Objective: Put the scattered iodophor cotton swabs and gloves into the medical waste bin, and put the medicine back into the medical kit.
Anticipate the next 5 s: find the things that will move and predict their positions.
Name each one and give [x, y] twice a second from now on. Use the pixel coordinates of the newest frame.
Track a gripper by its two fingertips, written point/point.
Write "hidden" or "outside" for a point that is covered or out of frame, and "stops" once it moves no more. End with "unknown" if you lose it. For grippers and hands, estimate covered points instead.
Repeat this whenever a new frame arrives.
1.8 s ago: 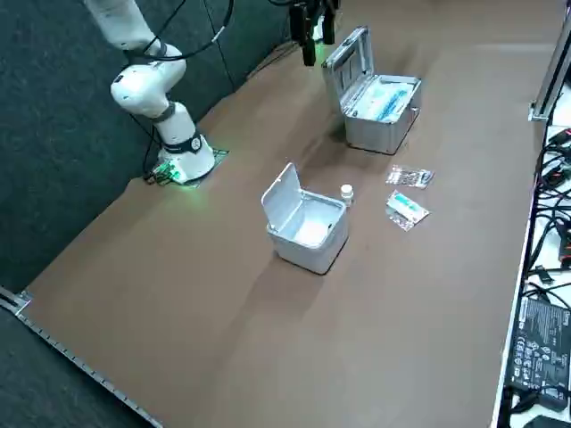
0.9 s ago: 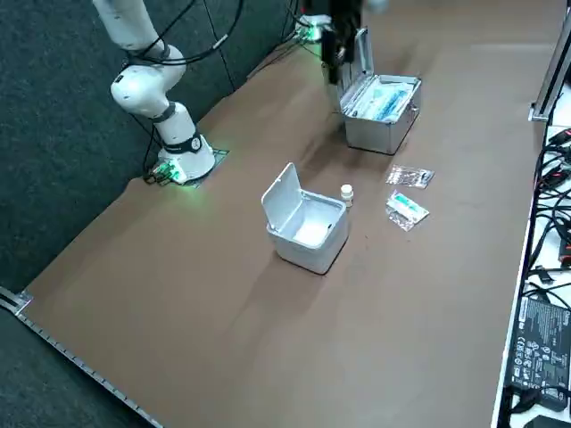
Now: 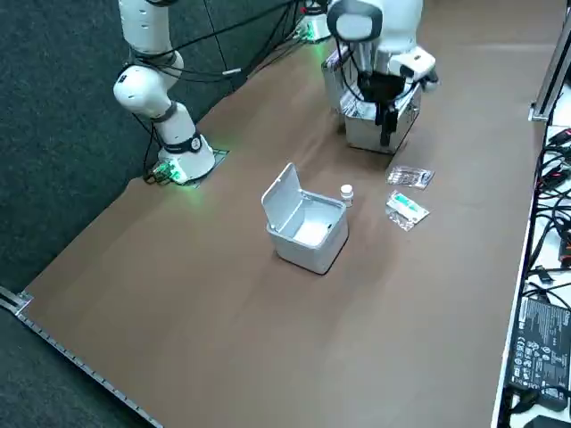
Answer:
blue and white glove packet: [407, 210] [407, 210] [407, 210] [407, 210] [407, 211] [407, 211] [407, 212] [407, 212] [409, 217] [400, 208] [381, 194]
black two-finger gripper: [385, 146]/[391, 131] [388, 159]/[387, 146] [391, 173]/[383, 160] [394, 185]/[380, 173] [394, 190]/[380, 181] [394, 195]/[381, 188] [394, 199]/[382, 194] [392, 200]/[384, 196] [392, 202]/[387, 199] [397, 191]/[393, 187] [389, 174]/[386, 171]

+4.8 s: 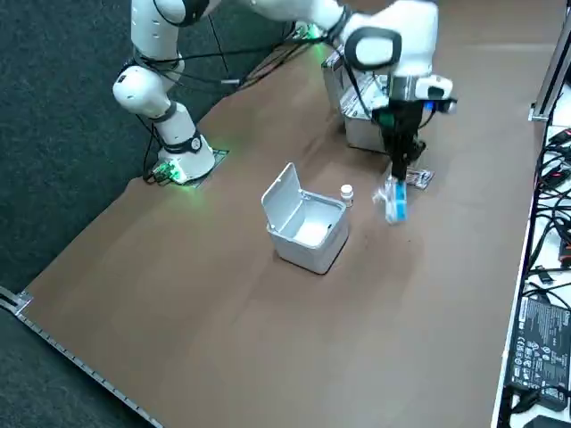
blue and white glove packet: [393, 200] [369, 188] [345, 177] [332, 198] [319, 220] [314, 232] stops
black two-finger gripper: [401, 181]/[397, 177] [377, 168]/[375, 164] [352, 154]/[353, 150] [335, 174]/[338, 167] [317, 194]/[323, 183] [326, 191]/[333, 182] [356, 177]/[362, 169] [393, 163]/[398, 153] [418, 159]/[418, 148] [430, 166]/[420, 152] [440, 174]/[427, 160]

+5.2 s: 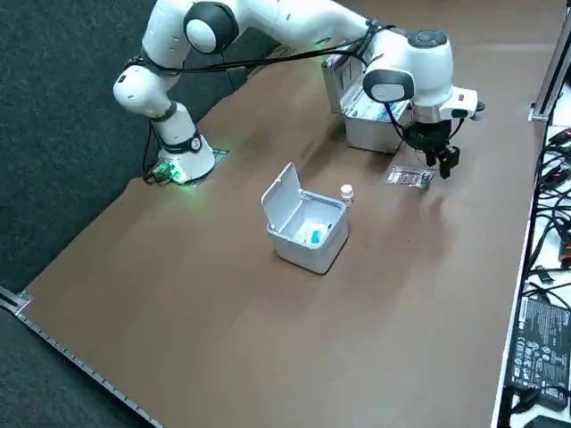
clear packet of iodophor swabs: [410, 177] [410, 177] [410, 177] [410, 177] [409, 178] [408, 179] [407, 180] [415, 174] [424, 169] [425, 163] [393, 156]
black two-finger gripper: [444, 178]/[431, 166] [443, 179]/[430, 167] [441, 180]/[430, 170] [440, 181]/[431, 173] [439, 183]/[431, 176] [438, 185]/[431, 180] [436, 188]/[432, 184] [442, 179]/[437, 175] [447, 171]/[443, 166] [446, 162]/[443, 158] [413, 155]/[414, 151]

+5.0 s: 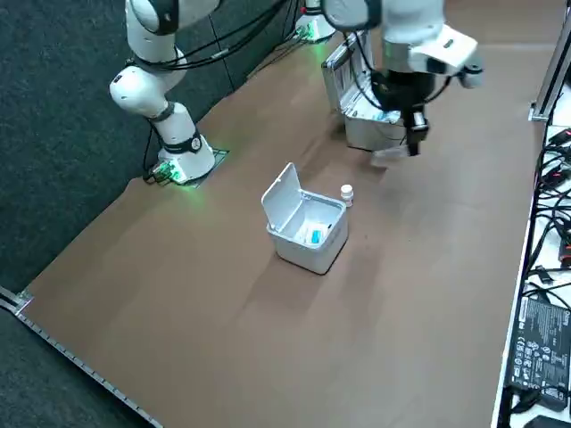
clear packet of iodophor swabs: [393, 156] [337, 166] [317, 185] [315, 209] [313, 232] stops
black two-finger gripper: [413, 155]/[414, 151] [355, 173]/[356, 167] [337, 185]/[339, 178] [338, 196]/[342, 187] [340, 206]/[345, 195] [368, 179]/[375, 169] [361, 186]/[366, 175] [346, 202]/[348, 190] stops

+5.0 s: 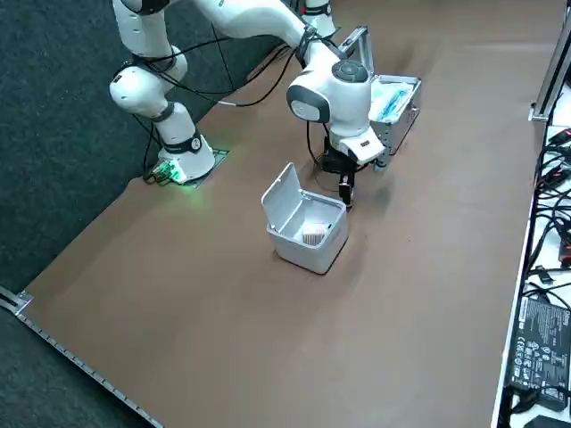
small white-capped medicine bottle: [347, 198] [372, 172] [396, 147] [411, 112] [411, 100] [404, 100] [398, 101] [399, 104] stops
black two-finger gripper: [347, 204]/[348, 194] [372, 175]/[373, 166] [397, 147]/[397, 138] [410, 108]/[412, 100] [409, 95]/[413, 88] [402, 96]/[408, 88] [396, 98]/[402, 89] [396, 103]/[404, 93] [398, 106]/[408, 92] [399, 96]/[411, 79] [391, 80]/[403, 63]

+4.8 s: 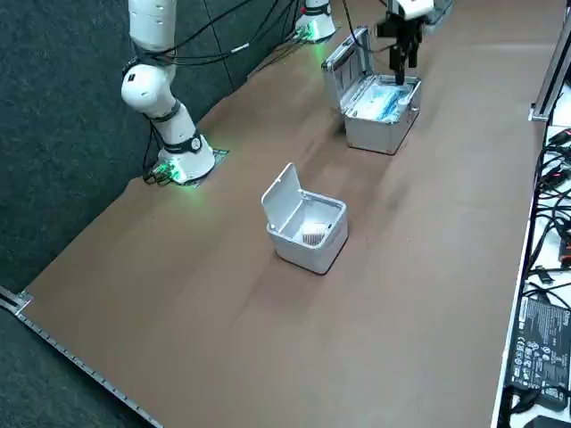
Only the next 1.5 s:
black two-finger gripper: [400, 85]/[412, 68] [381, 76]/[393, 58] [363, 68]/[375, 47] [335, 63]/[352, 41]

